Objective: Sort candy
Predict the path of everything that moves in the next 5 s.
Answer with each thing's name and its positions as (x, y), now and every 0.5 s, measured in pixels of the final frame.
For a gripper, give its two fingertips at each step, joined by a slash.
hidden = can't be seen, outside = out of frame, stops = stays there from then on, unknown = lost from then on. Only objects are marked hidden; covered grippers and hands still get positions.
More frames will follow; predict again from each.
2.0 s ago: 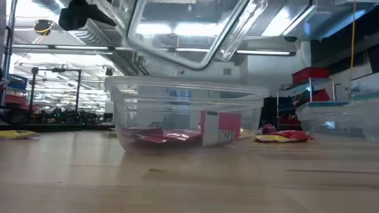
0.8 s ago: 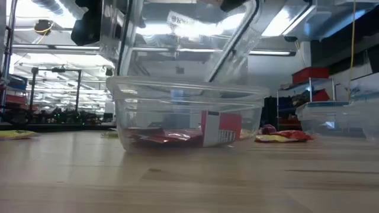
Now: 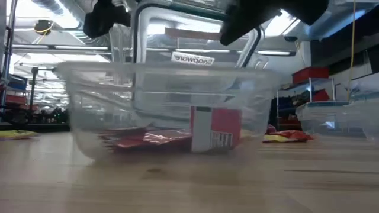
clear plastic container: (171, 111) (168, 106) (168, 106) (167, 108) (159, 117) stops
clear lid with teal rim: (191, 59) (207, 37) (192, 13) (190, 8) (192, 11) (197, 11) (166, 22) (151, 36) (161, 48) (165, 59) (149, 41)
left gripper: (135, 27)/(145, 12) (129, 24)/(135, 6) (127, 66)/(133, 62) (132, 119)/(139, 114) (113, 127)/(118, 124) (85, 92)/(92, 88) (74, 67)/(88, 59) (86, 56)/(103, 45) (99, 48)/(111, 37) (104, 53)/(116, 41) (109, 40)/(121, 28)
right gripper: (221, 44)/(228, 34) (235, 21)/(240, 14) outside outside outside outside (187, 2)/(194, 0) (194, 19)/(200, 15) (205, 46)/(210, 40) (212, 63)/(216, 56) (199, 45)/(204, 38)

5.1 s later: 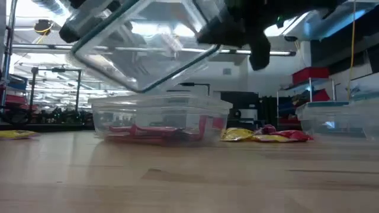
clear plastic container: (160, 118) (156, 119) (155, 120) (155, 120) (156, 119) (161, 119) (168, 119) (175, 120) (181, 119) (186, 118) (177, 116)
clear lid with teal rim: (146, 37) (150, 46) (152, 73) (153, 82) (155, 89) (159, 94) (167, 94) (174, 95) (180, 94) (184, 90) (176, 83)
stack of red candy packets: (154, 135) (149, 133) (147, 133) (147, 133) (149, 133) (155, 133) (162, 134) (170, 134) (174, 135) (173, 135) (159, 136)
yellow candy packet: (238, 135) (238, 135) (238, 135) (238, 135) (238, 135) (238, 135) (239, 135) (241, 136) (244, 138) (250, 140) (248, 144)
left gripper: (110, 37)/(121, 25) (113, 39)/(126, 28) (120, 40)/(132, 30) (125, 53)/(136, 43) (129, 62)/(139, 51) (123, 65)/(134, 56) (112, 72)/(124, 65) (105, 79)/(117, 71) (107, 86)/(118, 80) (121, 96)/(132, 91) (129, 100)/(140, 96)
right gripper: (197, 41)/(201, 34) (191, 50)/(195, 44) (187, 76)/(191, 69) (191, 85)/(196, 80) (200, 95)/(204, 86) (217, 102)/(219, 85) (237, 102)/(235, 86) (257, 98)/(248, 89) (262, 95)/(250, 91) (245, 95)/(235, 90) (226, 82)/(218, 77)

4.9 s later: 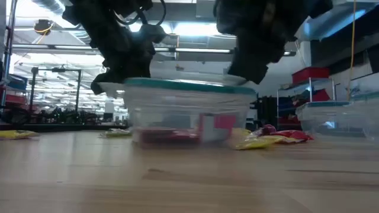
clear plastic container: (189, 117) (136, 115) (108, 113) (101, 112) (95, 111) (89, 109) (84, 108) (81, 106) (86, 106) (110, 112) (124, 115)
clear lid with teal rim: (187, 86) (136, 77) (108, 76) (101, 73) (96, 69) (91, 64) (86, 61) (85, 55) (90, 55) (109, 72) (120, 80)
stack of red candy packets: (172, 136) (119, 136) (92, 136) (85, 136) (77, 137) (70, 138) (64, 138) (65, 139) (72, 140) (110, 138) (134, 137)
yellow candy packet: (255, 143) (219, 147) (192, 146) (197, 146) (215, 144) (234, 143) (245, 143) stops
left gripper: (133, 103)/(144, 99) (118, 80)/(128, 75) (102, 73)/(111, 71) (82, 95)/(95, 92) (73, 89)/(87, 85) (65, 83)/(79, 78) (57, 79)/(72, 73) (51, 76)/(66, 70) (51, 78)/(66, 72) (91, 72)/(100, 67) (122, 74)/(129, 70)
right gripper: (232, 95)/(224, 89) (212, 65)/(207, 60) (202, 97)/(196, 93) (187, 122)/(180, 117) (185, 109)/(178, 104) (184, 96)/(177, 91) (183, 92)/(173, 82) (181, 97)/(166, 79) (181, 92)/(170, 78) (196, 88)/(190, 81) (204, 94)/(199, 90)

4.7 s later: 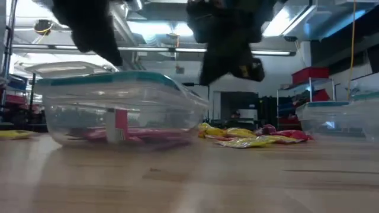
clear plastic container: (123, 115) (125, 115) (126, 115) (129, 116) (131, 116) (124, 115) (103, 111) (112, 113) (137, 113) (149, 112) (150, 114)
clear lid with teal rim: (120, 80) (120, 80) (121, 80) (124, 79) (127, 78) (121, 75) (100, 64) (110, 69) (136, 76) (148, 79) (148, 81)
stack of red candy packets: (133, 137) (135, 137) (136, 137) (138, 137) (140, 137) (133, 138) (114, 139) (117, 138) (133, 137) (141, 137) (144, 138)
left gripper: (116, 66)/(122, 63) (126, 79)/(134, 75) (135, 92)/(146, 88) (141, 93)/(152, 89) (156, 81)/(166, 74) (120, 91)/(131, 86) (93, 85)/(105, 80) (99, 91)/(111, 86) (93, 98)/(105, 94) (86, 101)/(98, 97) (95, 102)/(107, 98)
right gripper: (204, 86)/(200, 83) (204, 99)/(199, 95) (204, 112)/(198, 107) (216, 71)/(210, 67) (215, 45)/(210, 41) (216, 84)/(210, 81) (201, 41)/(197, 38) (197, 65)/(191, 60) (212, 65)/(207, 61) (220, 7)/(214, 2) (207, 102)/(200, 96)

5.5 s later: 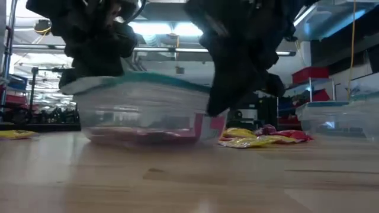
clear plastic container: (152, 116) (136, 89) (129, 78) (120, 96) (111, 113) (107, 113) (98, 114) (101, 115) (107, 115) (104, 114) (100, 114)
clear lid with teal rim: (147, 86) (73, 72) (42, 66) (75, 76) (109, 86) (106, 84) (99, 80) (102, 80) (109, 80) (105, 79) (101, 79)
stack of red candy packets: (145, 137) (132, 124) (127, 118) (119, 124) (112, 130) (113, 132) (114, 134) (119, 134) (124, 134) (121, 134) (118, 134)
left gripper: (107, 104)/(118, 99) (90, 76)/(102, 69) (83, 62)/(95, 53) (115, 38)/(127, 32) (135, 29)/(145, 24) (106, 56)/(114, 51) (79, 83)/(92, 79) (105, 78)/(114, 75) (111, 93)/(121, 89) (119, 84)/(129, 80) (128, 74)/(136, 70)
right gripper: (213, 117)/(207, 112) (229, 78)/(223, 73) (227, 30)/(221, 25) (214, 46)/(208, 42) (202, 80)/(196, 76) (200, 80)/(195, 76) (213, 96)/(207, 91) (227, 71)/(222, 67) (220, 89)/(213, 83) (214, 66)/(209, 62) (209, 44)/(204, 40)

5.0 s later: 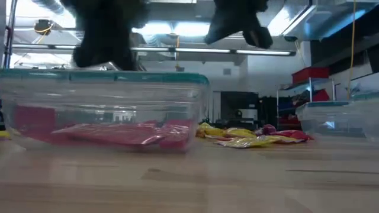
clear plastic container: (100, 114) (100, 114) (115, 109) (125, 108) (134, 108) (138, 108) (135, 108) (104, 108) (76, 105) (48, 102) (21, 99)
clear lid with teal rim: (101, 79) (101, 78) (115, 68) (124, 65) (134, 63) (138, 63) (136, 62) (106, 56) (73, 46) (38, 35) (3, 24)
stack of red candy packets: (118, 134) (118, 134) (126, 140) (134, 140) (145, 140) (149, 141) (146, 142) (121, 142) (85, 141) (47, 139) (9, 137)
left gripper: (128, 74)/(136, 70) (101, 86)/(113, 82) (92, 92)/(105, 88) (95, 90)/(108, 86) (98, 91)/(111, 86) (101, 91)/(115, 86) (103, 90)/(116, 86) (99, 88)/(112, 84) (77, 80)/(91, 76) (50, 71)/(65, 67) (24, 62)/(39, 58)
right gripper: (209, 44)/(204, 40) (201, 88)/(192, 77) (241, 106)/(234, 100) (211, 37)/(207, 34) (203, 98)/(195, 92) (212, 97)/(205, 92) (219, 97)/(212, 91) (214, 97)/(207, 92) (214, 91)/(207, 86) (215, 82)/(209, 77) (216, 73)/(210, 69)

